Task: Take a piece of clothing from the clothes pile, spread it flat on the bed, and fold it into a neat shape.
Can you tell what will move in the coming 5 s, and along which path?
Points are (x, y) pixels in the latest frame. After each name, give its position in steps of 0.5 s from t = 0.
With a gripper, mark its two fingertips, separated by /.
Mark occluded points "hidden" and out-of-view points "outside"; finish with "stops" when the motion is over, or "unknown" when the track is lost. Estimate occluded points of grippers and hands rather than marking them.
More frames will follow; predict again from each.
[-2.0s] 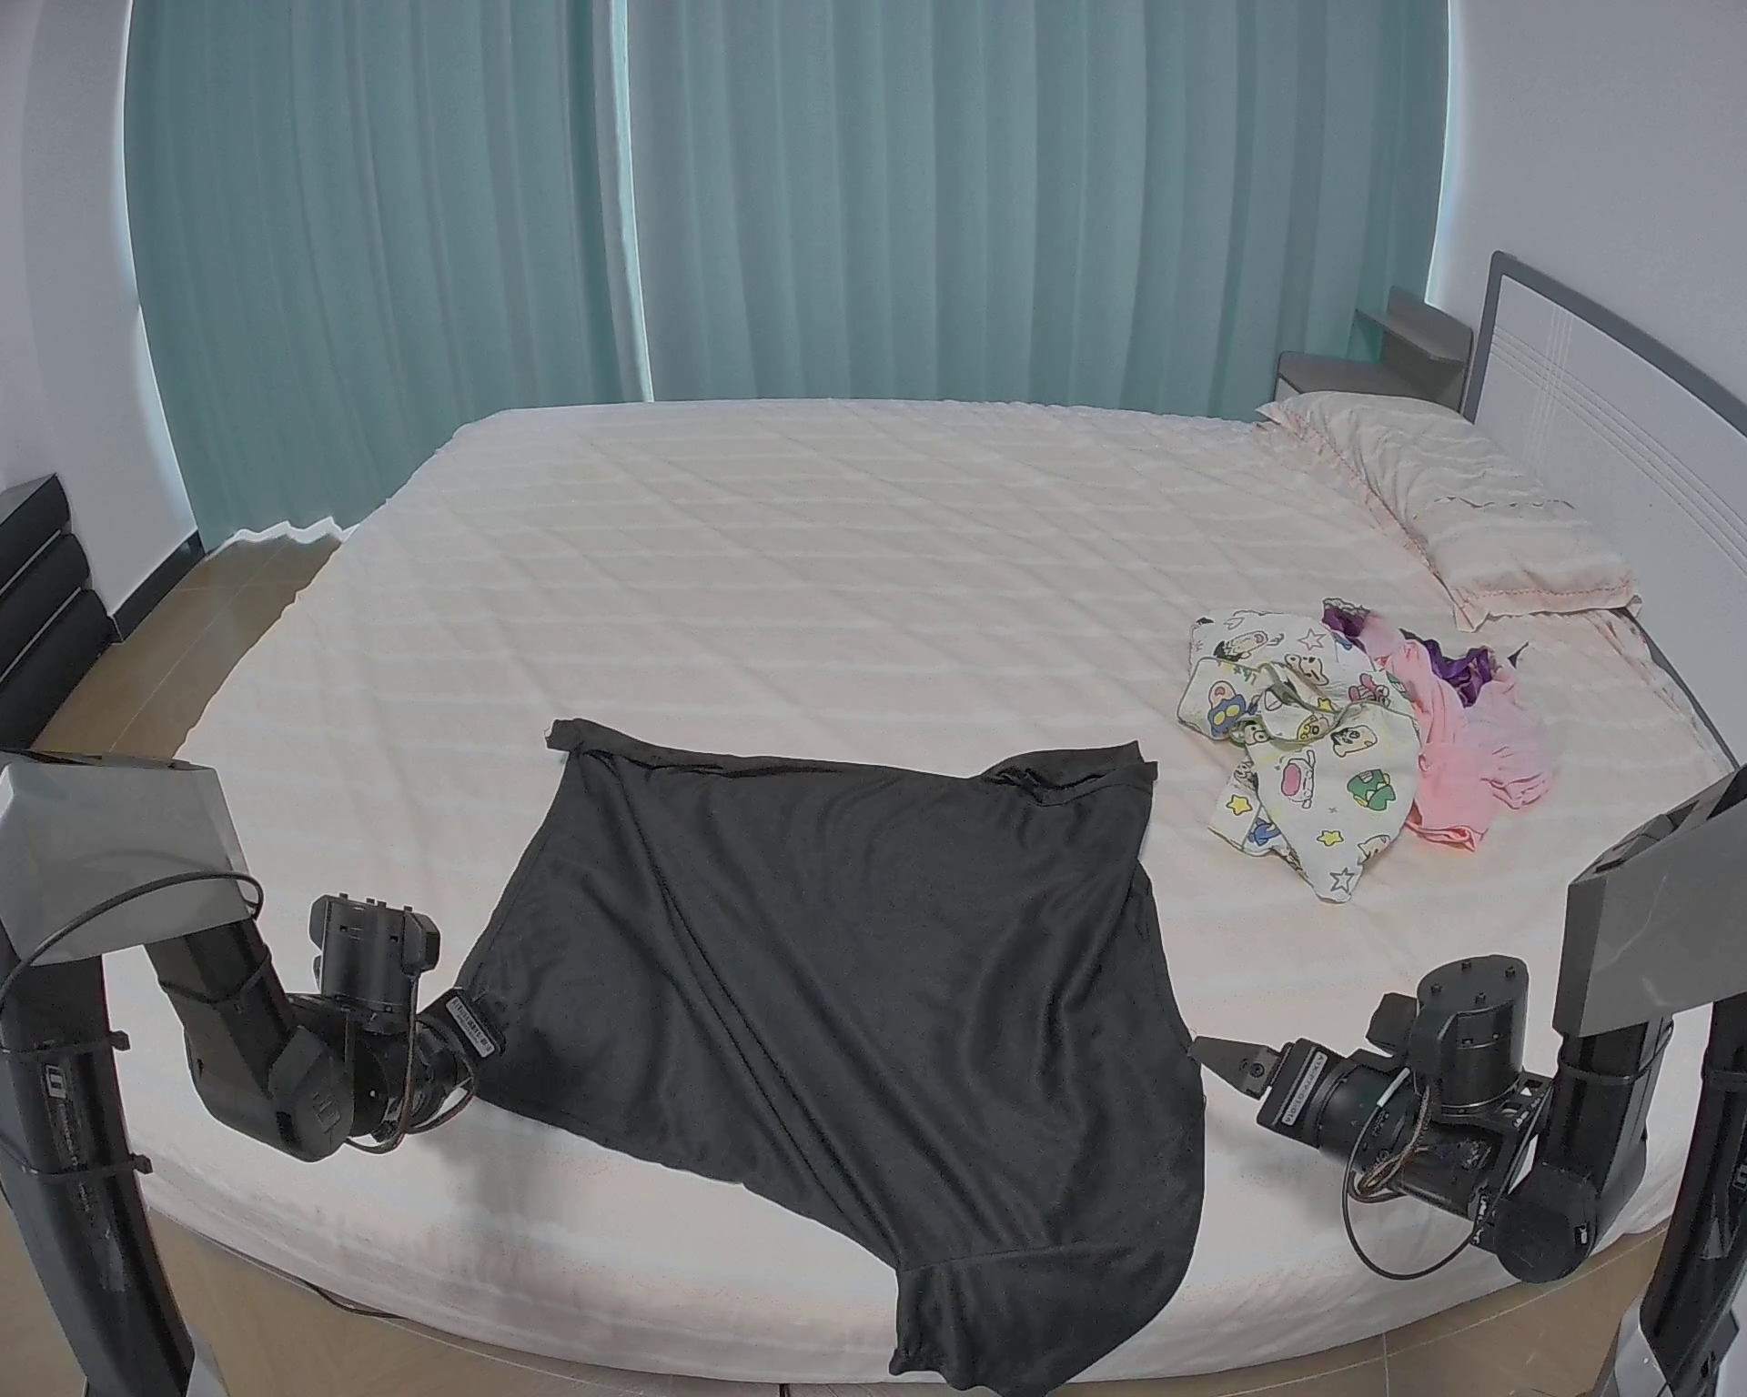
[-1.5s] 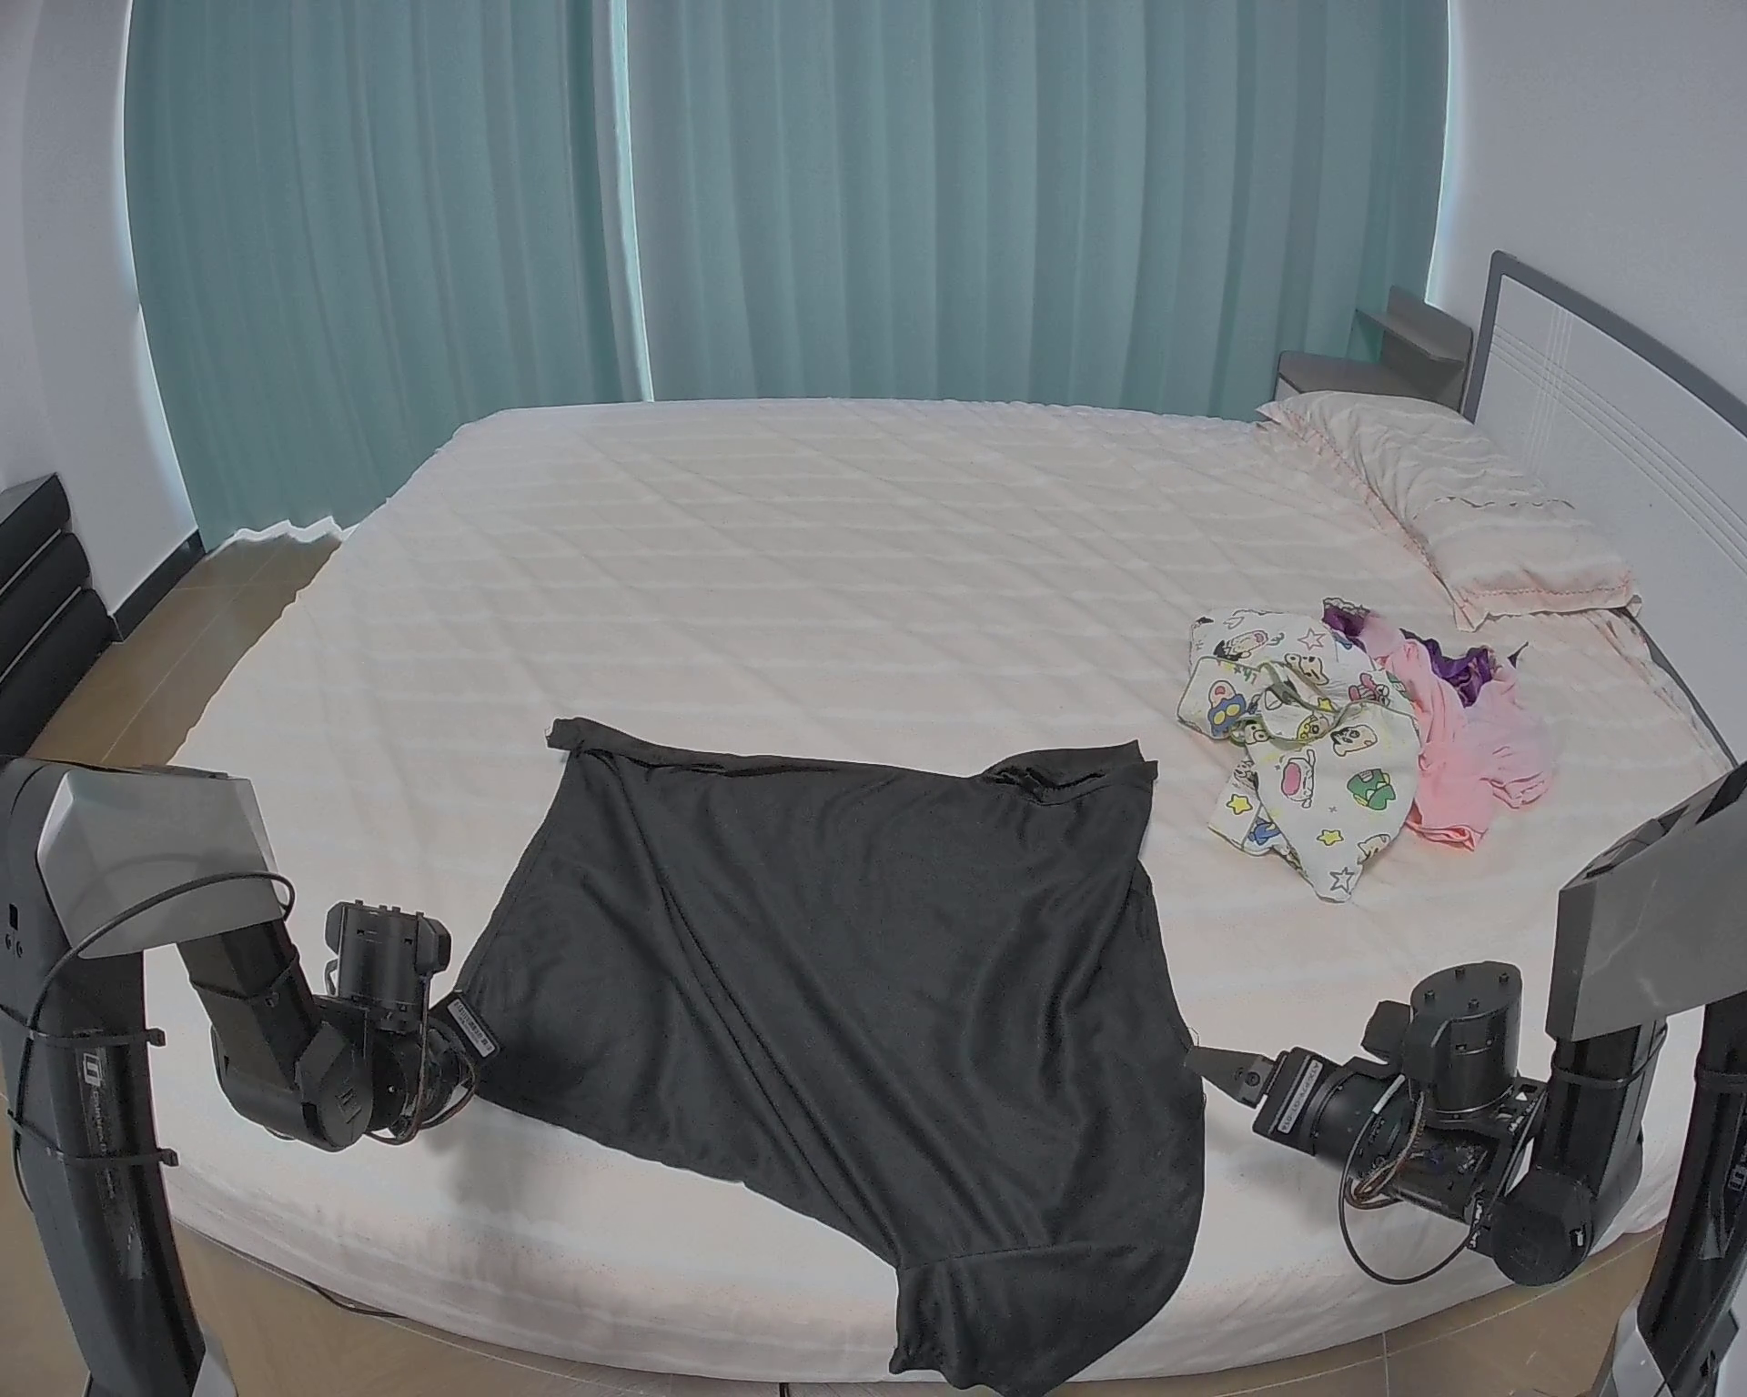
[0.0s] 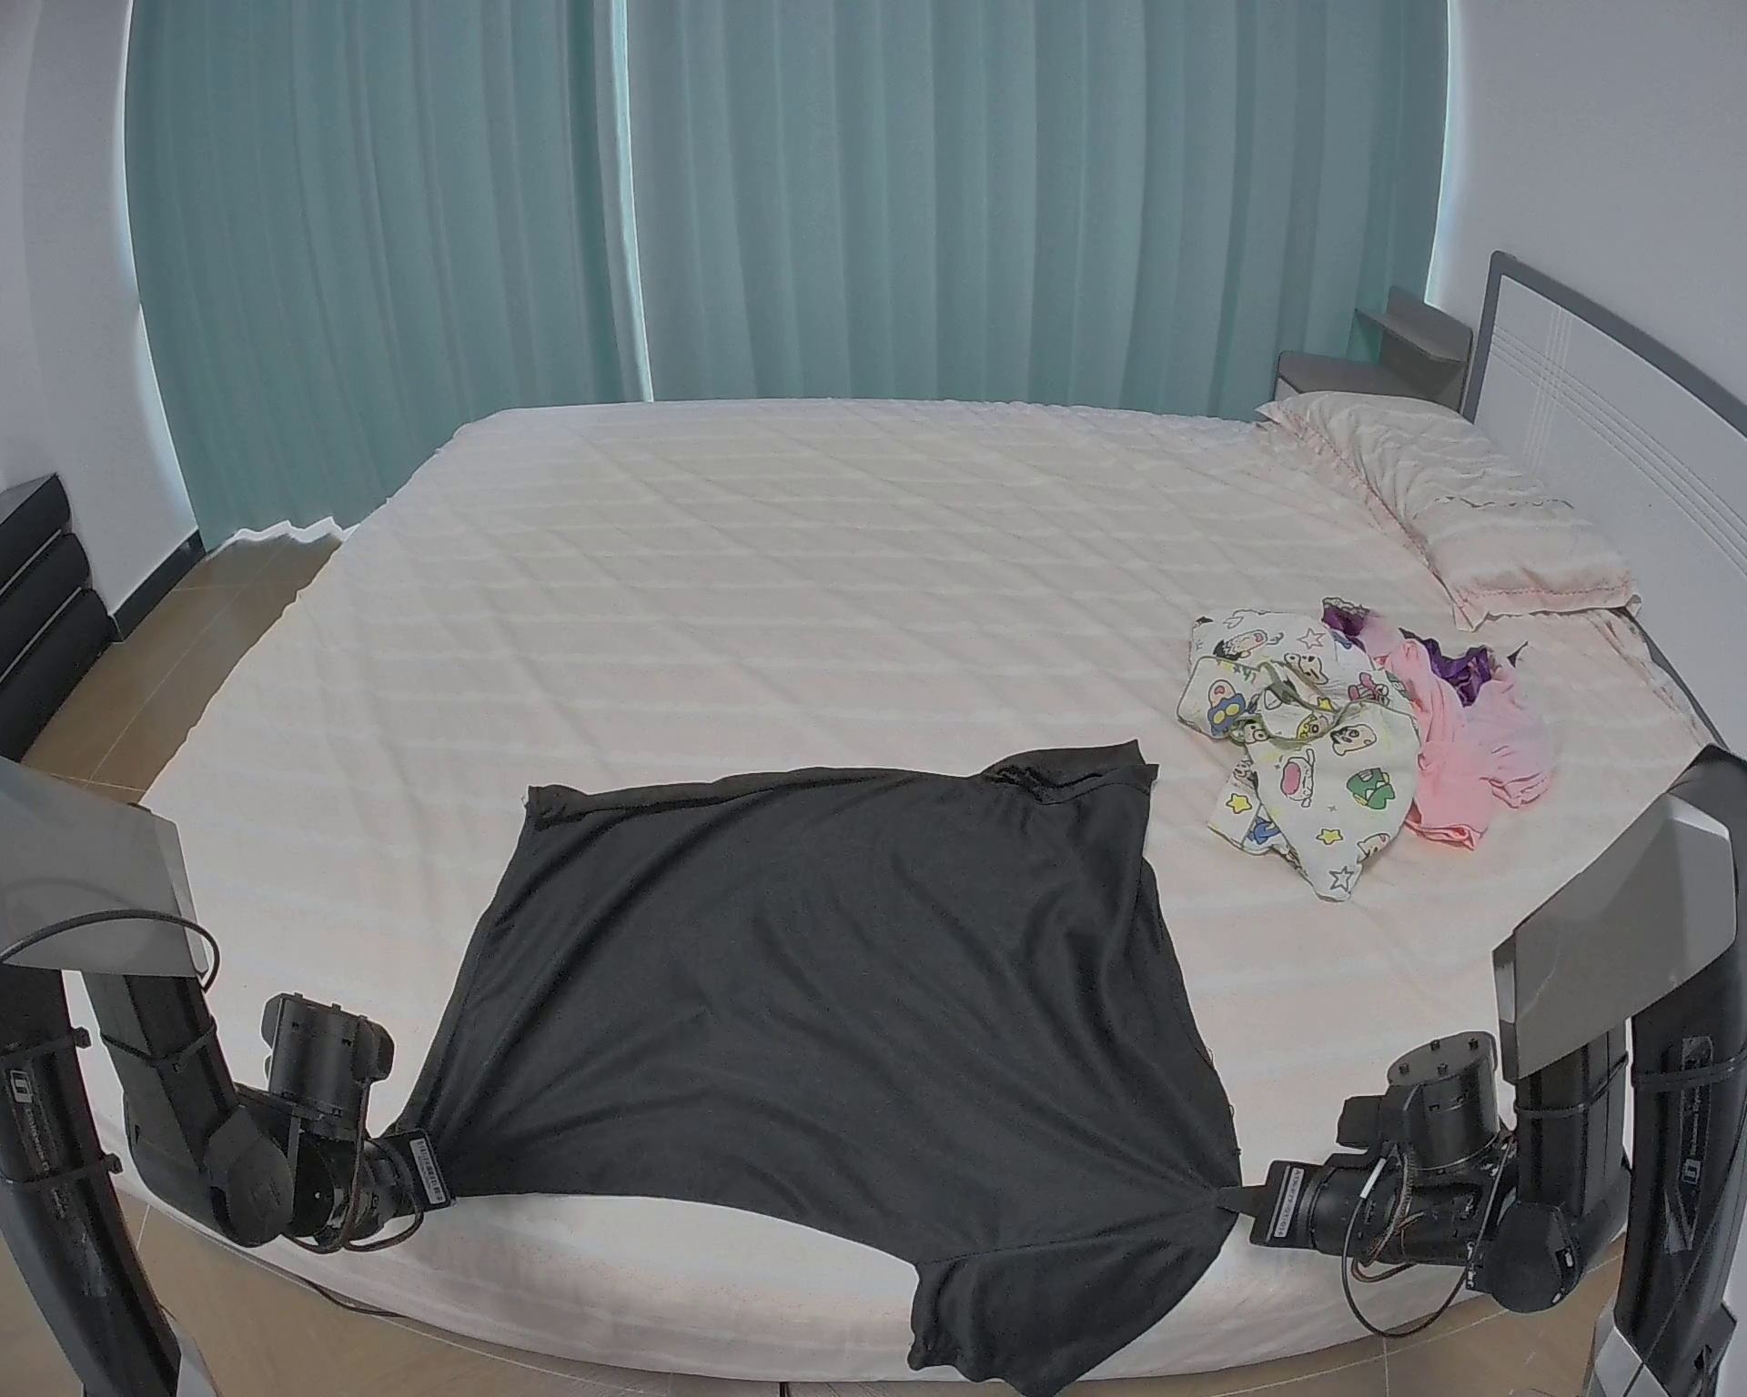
black T-shirt: (863, 1026) (850, 1055) (846, 1064) (846, 1064) (851, 1064) (911, 1062) (936, 1092) (943, 1113) (948, 1139) stops
robot's left gripper: (401, 1179)/(407, 1177) (381, 1235)/(388, 1235) (346, 1226)/(428, 1223) (346, 1141)/(458, 1111) (349, 1096)/(454, 1051) (348, 1099)/(453, 1054) (374, 1115)/(482, 1073) (403, 1088)/(502, 1025) (439, 1052)/(539, 989) (494, 973)/(591, 908) (570, 910)/(625, 873)
robot's right gripper: (1226, 1196)/(1231, 1196) (1271, 1204)/(1276, 1204) (1230, 1202)/(1313, 1200) (1239, 1149)/(1330, 1160) (1240, 1147)/(1330, 1159) (1239, 1147)/(1330, 1159) (1247, 1133)/(1338, 1146) (1279, 1139)/(1374, 1148) (1293, 1119)/(1387, 1130) stops

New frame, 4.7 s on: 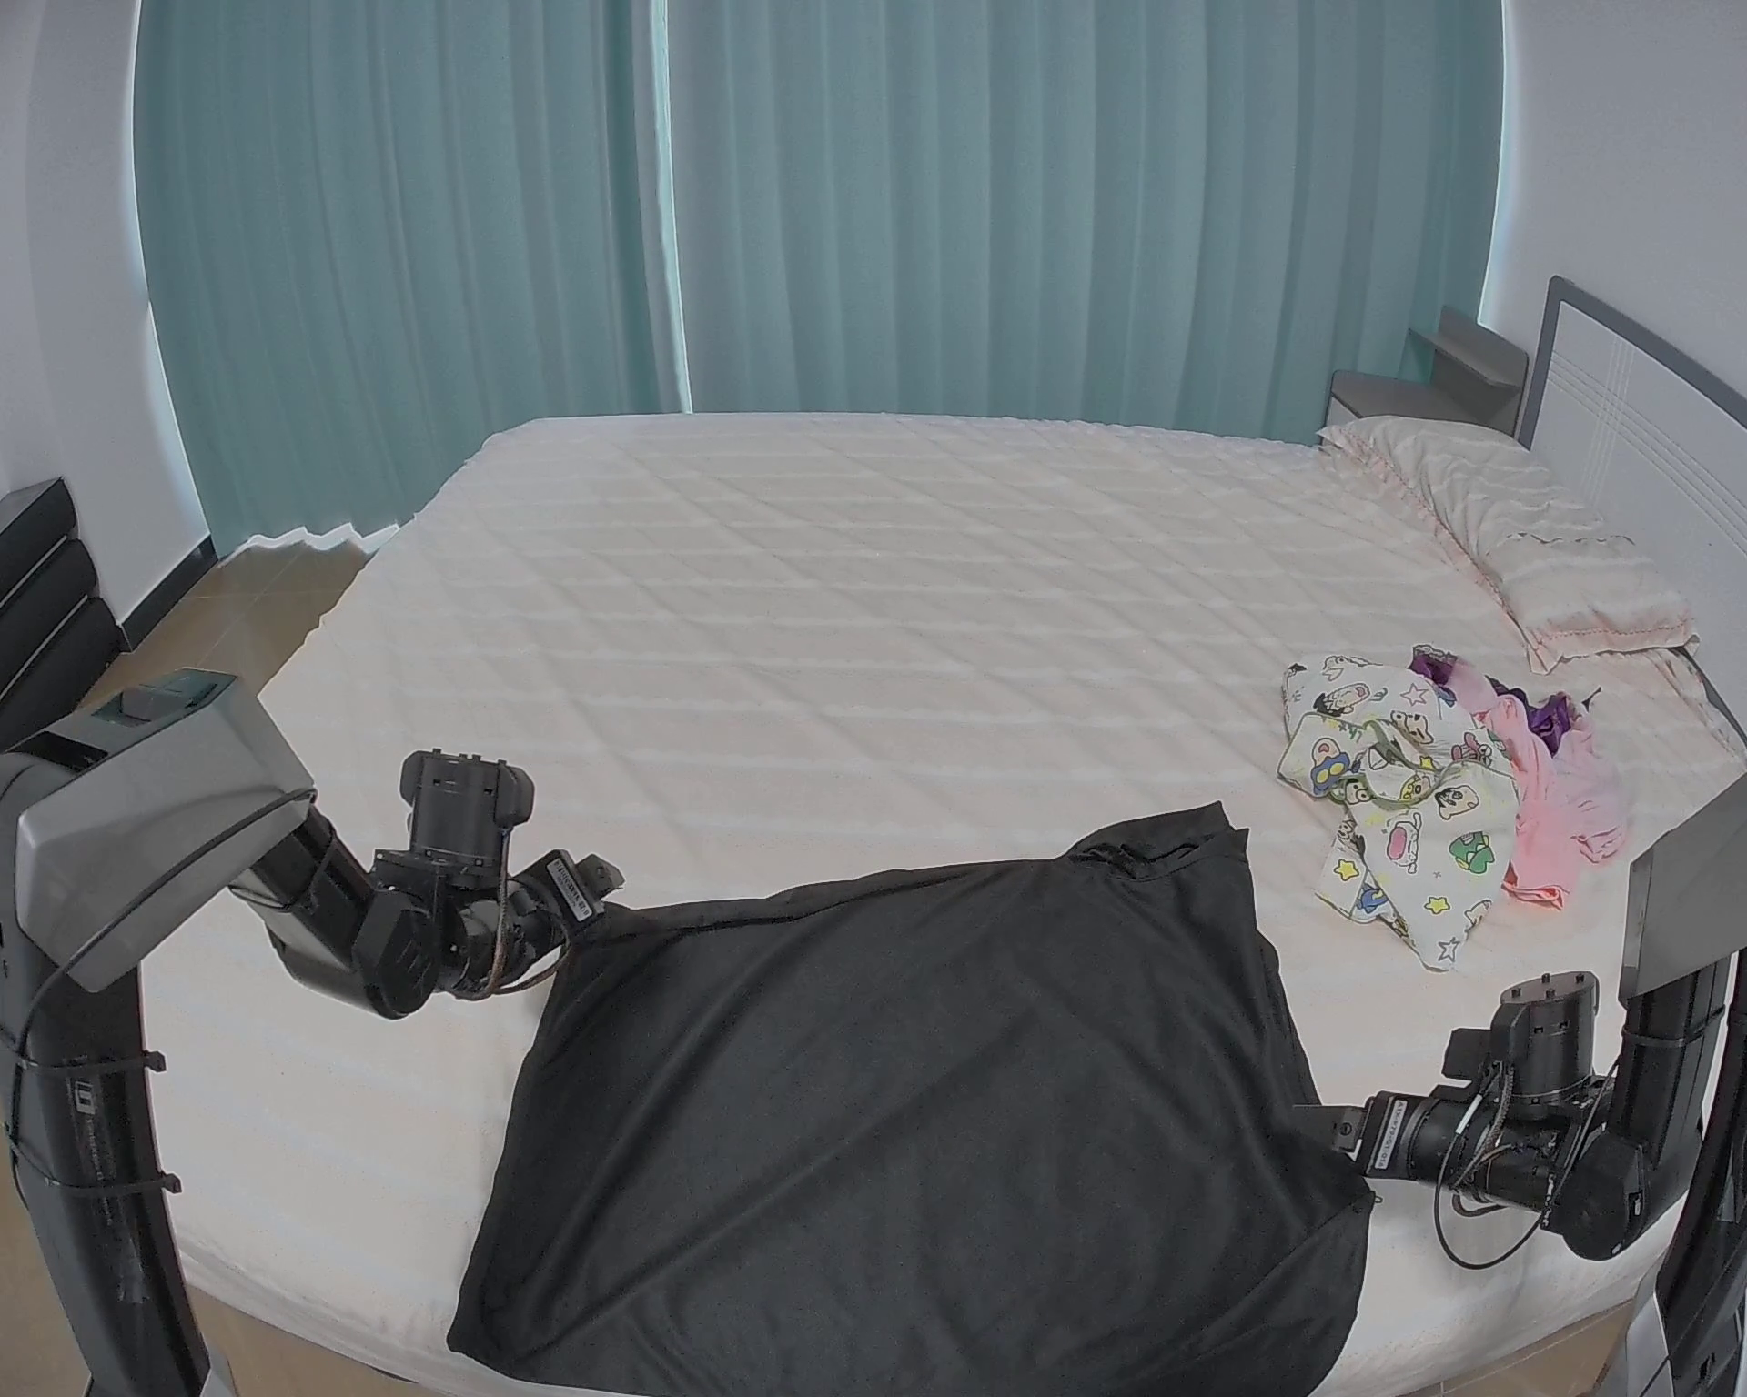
black T-shirt: (950, 1154) (942, 1147) (936, 1141) (936, 1143) (936, 1143) (940, 1092) (943, 1041) (943, 1010) (942, 996) stops
robot's left gripper: (519, 946)/(614, 882) (602, 898)/(607, 894) (551, 811)/(556, 807) (533, 812)/(556, 795) (490, 903)/(574, 836) (461, 1069)/(551, 994) (455, 1180)/(547, 1111) (464, 1163)/(556, 1097) (492, 1156)/(576, 1101) (511, 1124)/(517, 1120) (502, 1103)/(507, 1099)
robot's right gripper: (1298, 1110)/(1391, 1121) (1296, 1111)/(1389, 1122) (1295, 1112)/(1389, 1123) (1300, 1093)/(1392, 1106) (1313, 1066)/(1401, 1084) (1311, 1084)/(1398, 1102) (1302, 1097)/(1392, 1113) (1298, 1097)/(1388, 1113) (1292, 1098)/(1384, 1113) (1258, 1118)/(1352, 1129) (1265, 1077)/(1283, 1080)

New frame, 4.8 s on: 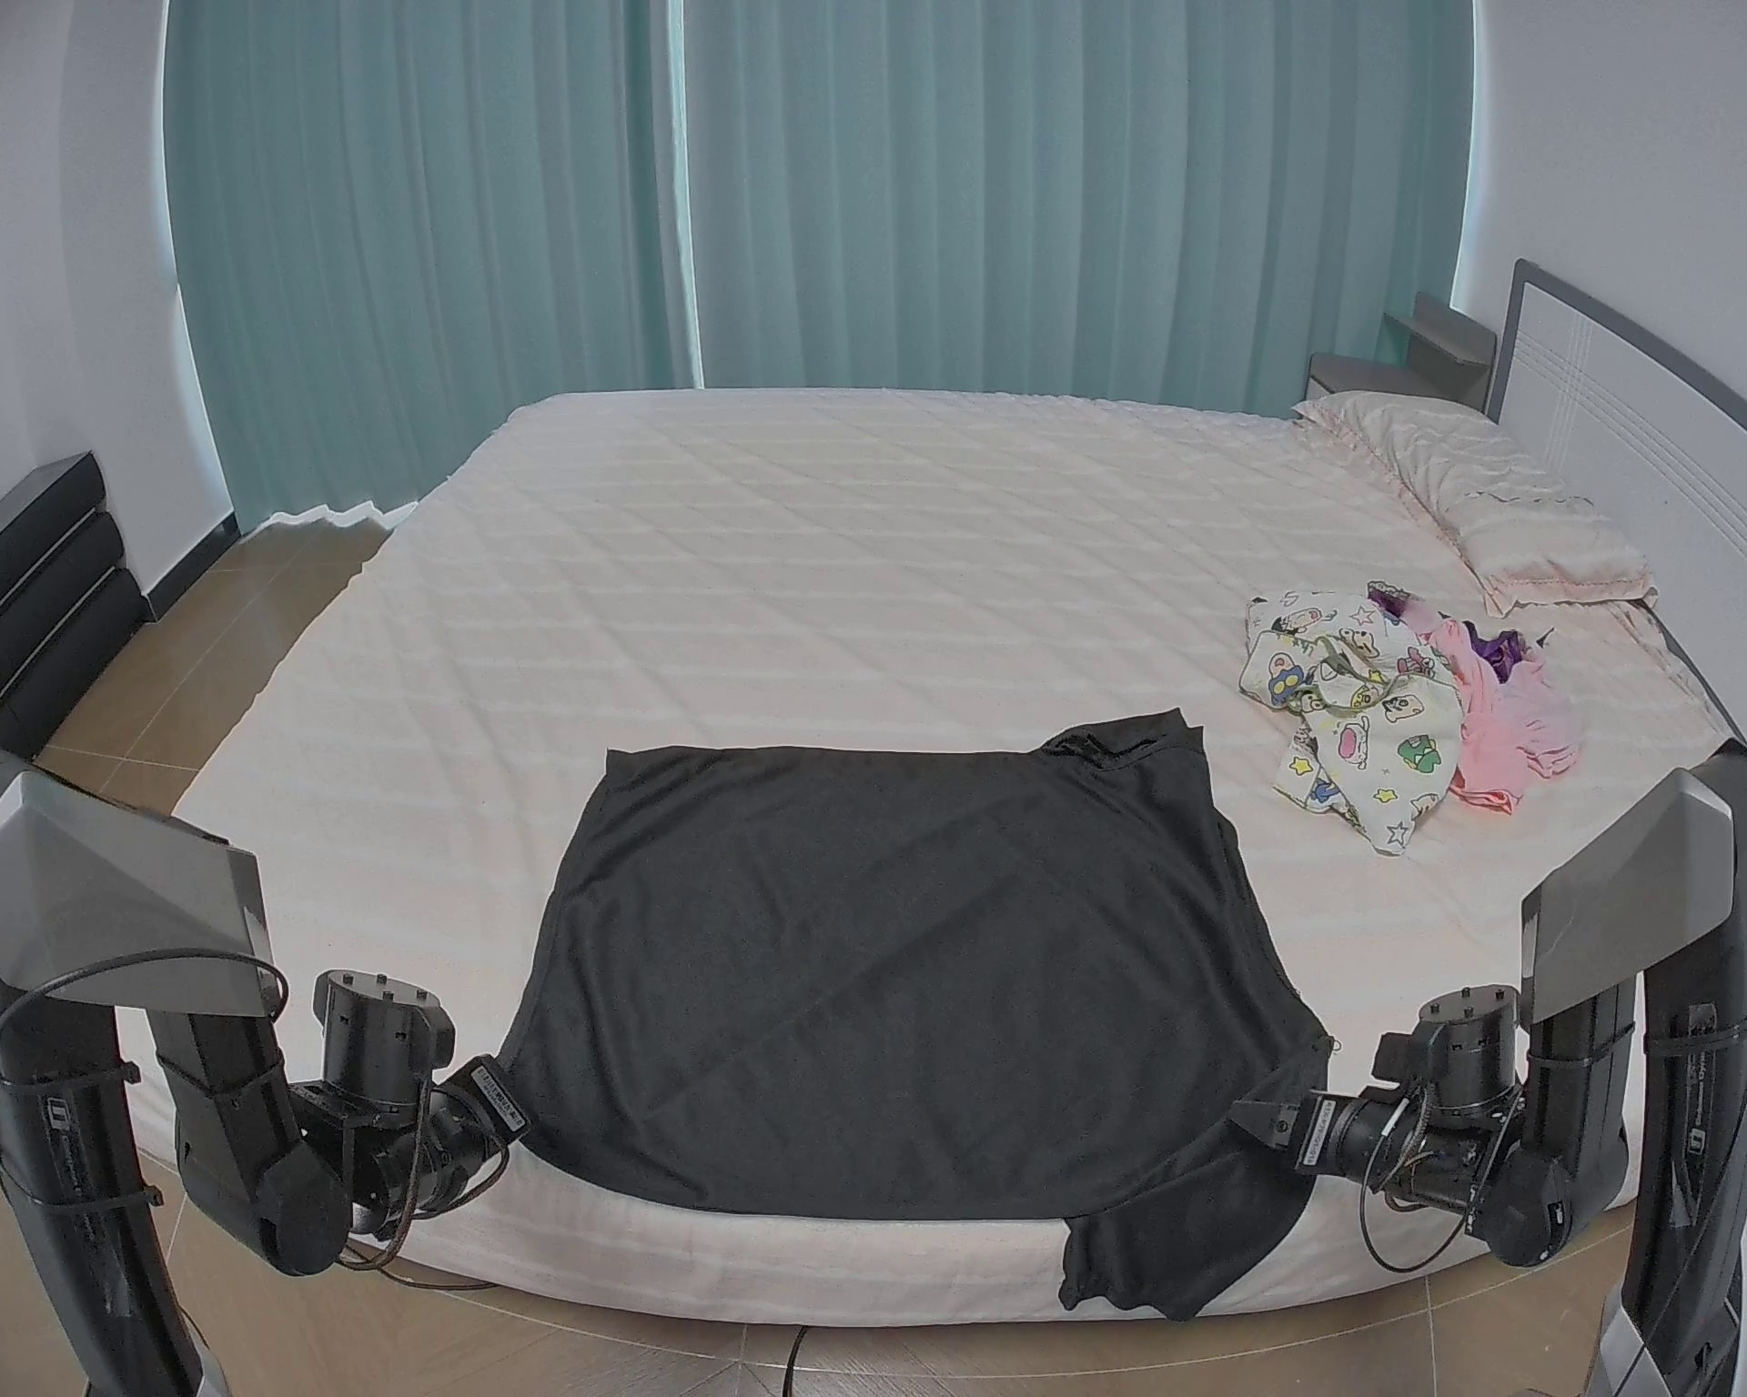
robot's left gripper: (503, 1107)/(508, 1104) (498, 1093)/(503, 1089) (508, 1077)/(513, 1073) (518, 1082)/(522, 1077) (514, 1089)/(519, 1085) (514, 1097)/(518, 1092) (512, 1097)/(517, 1092) (508, 1105)/(513, 1101) (493, 1124)/(498, 1121) (480, 1174)/(487, 1172) (479, 1215)/(485, 1214)
robot's right gripper: (1238, 1105)/(1322, 1115) (1269, 1018)/(1274, 1019) (1240, 940)/(1280, 950) (1267, 960)/(1349, 991) (1248, 1133)/(1332, 1154) (1204, 1211)/(1296, 1224) (1215, 1207)/(1268, 1214) (1281, 1218)/(1287, 1219) (1339, 1260)/(1345, 1260) (1347, 1276)/(1354, 1275) (1361, 1289)/(1368, 1288)

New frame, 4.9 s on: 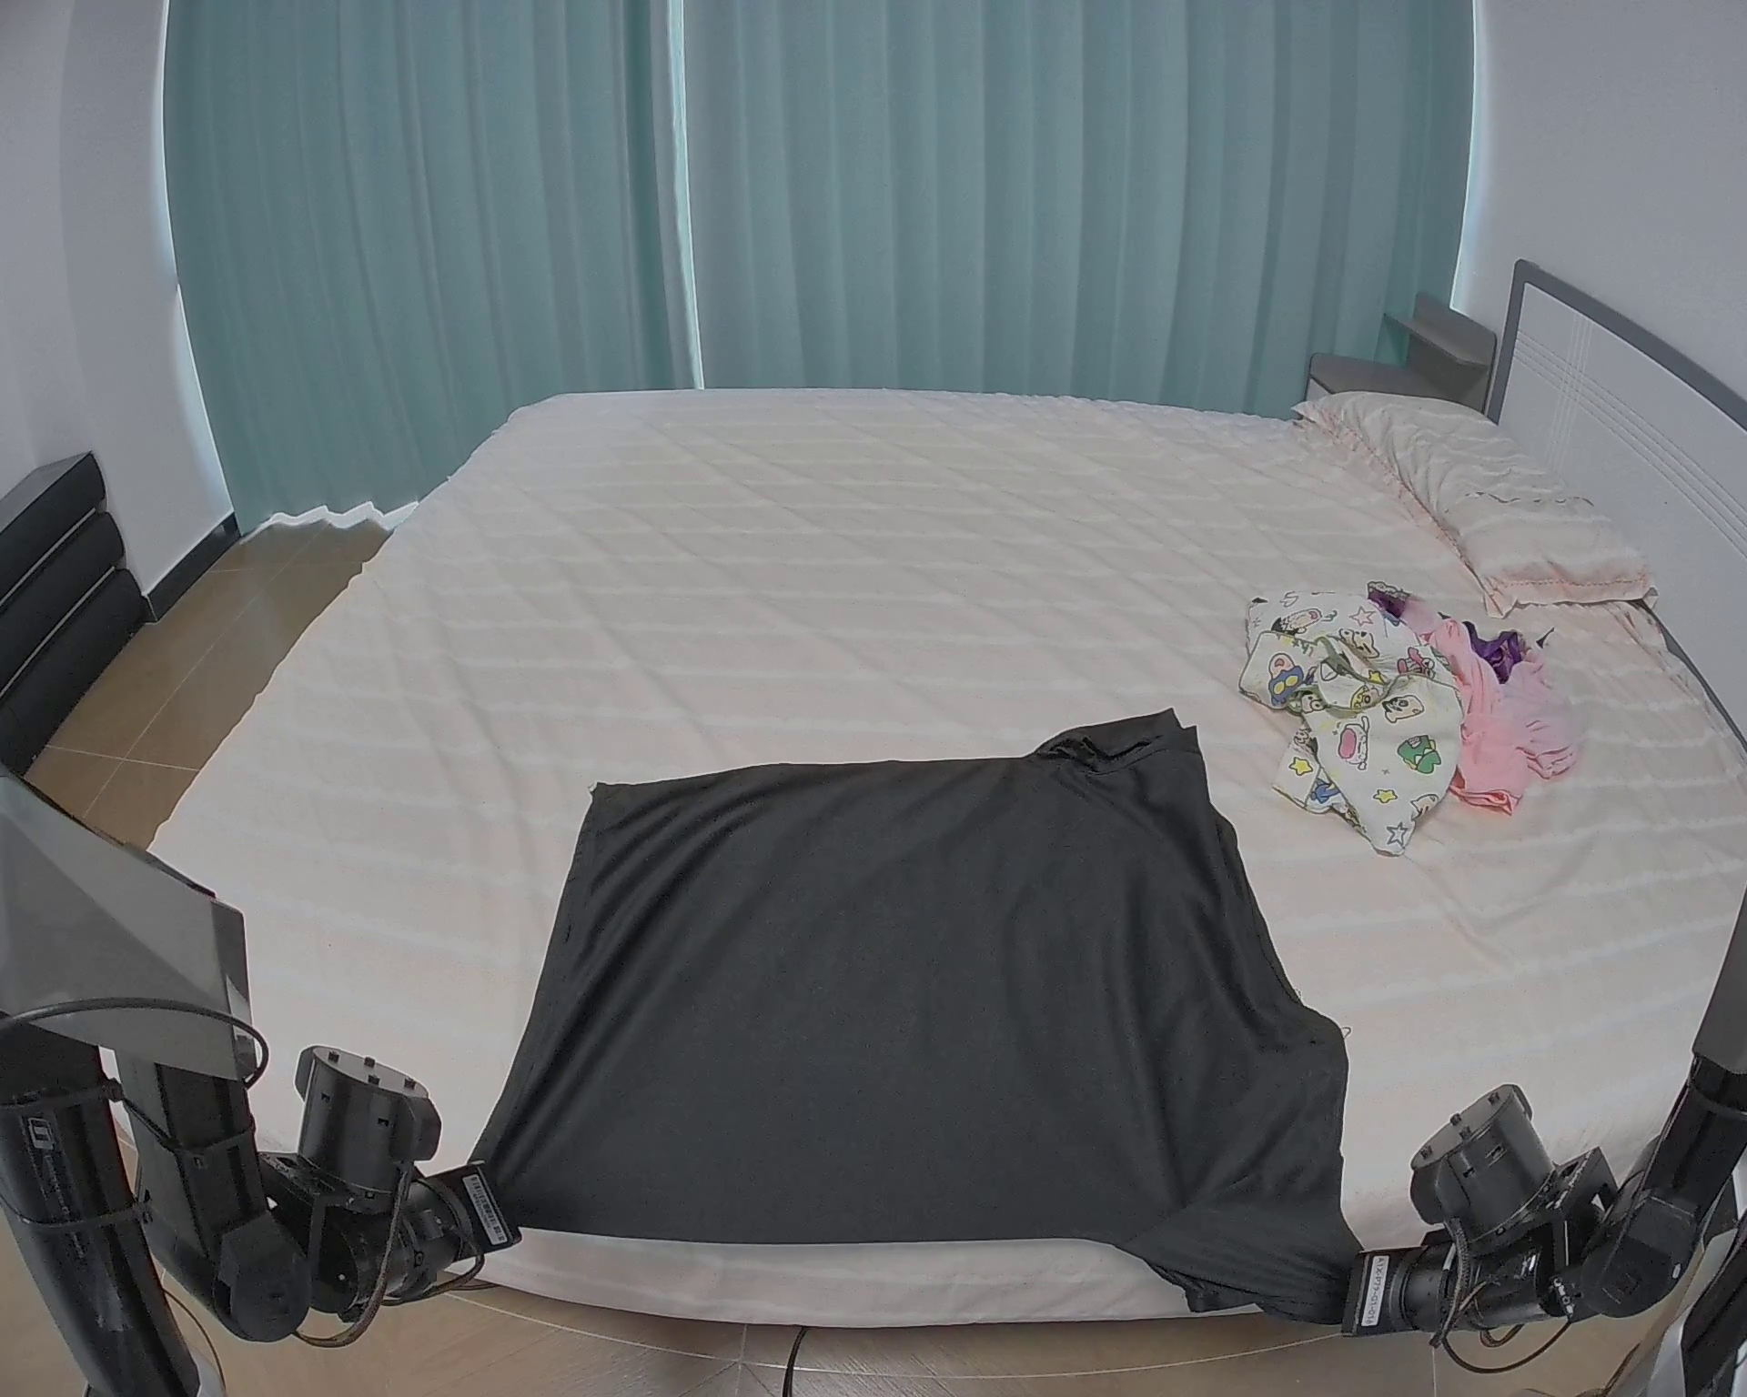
black T-shirt: (939, 1018) (934, 1014) (930, 997) (926, 970) (923, 962) (922, 957) (919, 947) stops
robot's left gripper: (476, 1204)/(483, 1202) (483, 1237)/(490, 1236) (476, 1141)/(483, 1139) (476, 1097)/(483, 1094) (476, 1082)/(483, 1079) (491, 1022)/(498, 1019) (510, 976)/(517, 973) (531, 938)/(537, 935) (549, 933)/(562, 926) (504, 957)/(602, 900) (455, 1012)/(555, 953)
robot's right gripper: (1357, 1289)/(1364, 1289) (1360, 1273)/(1367, 1272) (1360, 1116)/(1367, 1118) (1358, 1007)/(1364, 1009) (1371, 1010)/(1378, 1011) (1352, 964)/(1358, 966) (1313, 889)/(1320, 890) (1296, 870)/(1302, 872) (1298, 871)/(1304, 872) (1290, 883)/(1295, 884) (1305, 969)/(1313, 971)

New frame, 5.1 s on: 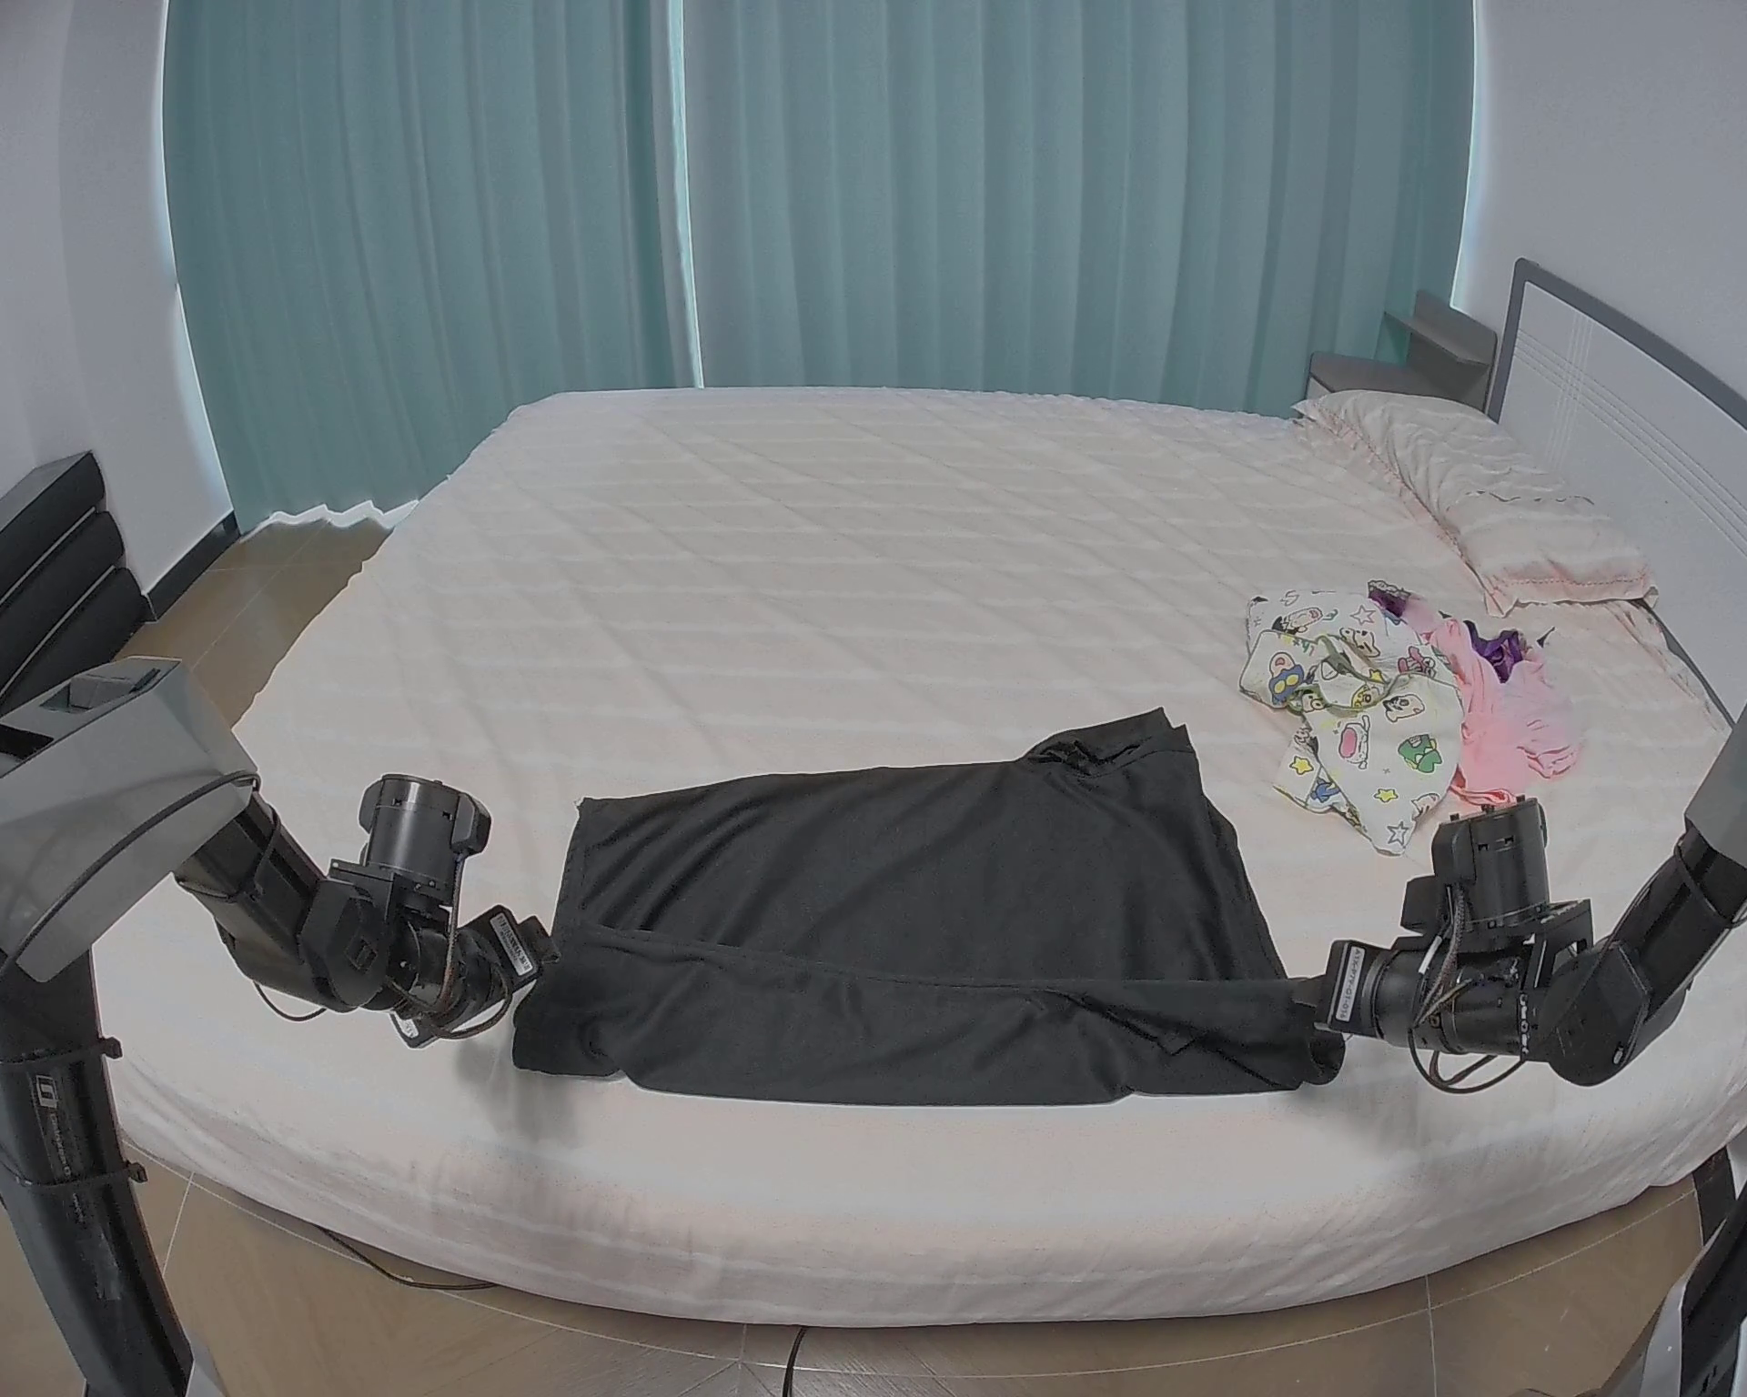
black T-shirt: (914, 941) (914, 941) (917, 988) (920, 1034) (918, 1052) stops
robot's left gripper: (452, 1016)/(551, 956) (445, 1032)/(543, 961) (453, 1032)/(542, 951) (489, 1063)/(577, 986) (478, 1125)/(576, 1073) (506, 1165)/(513, 1163) (479, 1186)/(485, 1185) (440, 1116)/(541, 1072) (502, 1091)/(599, 1047) (541, 1073)/(547, 1070) (532, 1074)/(538, 1072)
robot's right gripper: (1300, 987)/(1326, 993) (1272, 979)/(1371, 1011) (1279, 993)/(1369, 1040) (1281, 985)/(1370, 1032) (1277, 1000)/(1367, 1044) (1271, 1007)/(1362, 1050) (1270, 1008)/(1361, 1051) (1269, 1009)/(1360, 1051) (1262, 1022)/(1355, 1060) (1256, 1038)/(1350, 1074) (1248, 1084)/(1339, 1108)

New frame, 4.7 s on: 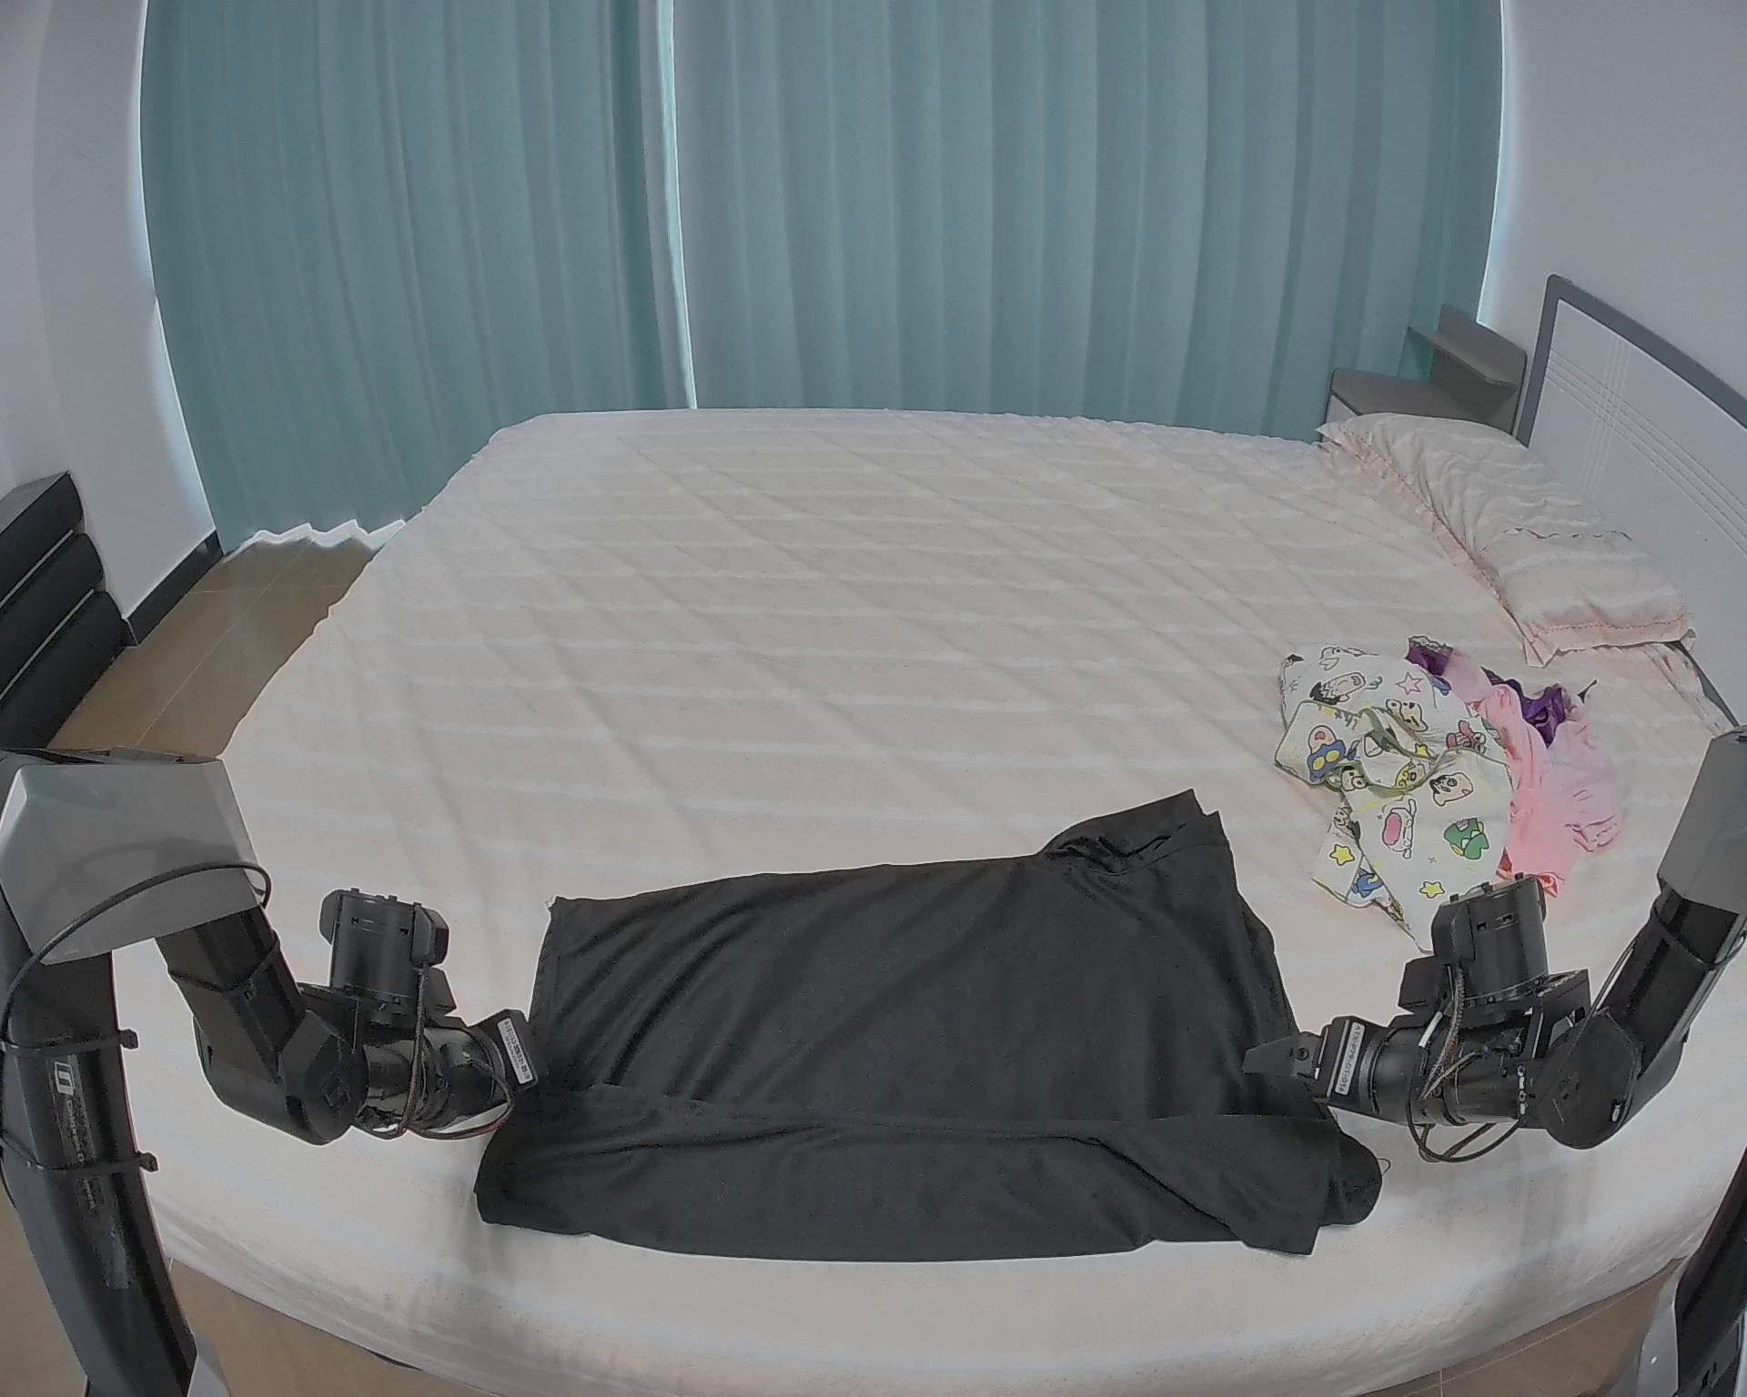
robot's left gripper: (536, 1072)/(542, 1069) (531, 1075)/(537, 1072) (532, 1078)/(537, 1075) (526, 1076)/(532, 1074) (518, 1077)/(523, 1074) (523, 1070)/(528, 1067) (471, 1090)/(564, 1043) stops
robot's right gripper: (1251, 1057)/(1346, 1087) (1254, 1092)/(1342, 1113) (1258, 1123)/(1328, 1136) (1297, 1109)/(1302, 1110) (1290, 1026)/(1295, 1027) (1280, 1047)/(1285, 1048) (1244, 1036)/(1319, 1053) (1241, 1008)/(1319, 1052) (1185, 1106)/(1277, 1131) (1192, 1148)/(1292, 1159) (1191, 1158)/(1292, 1169)

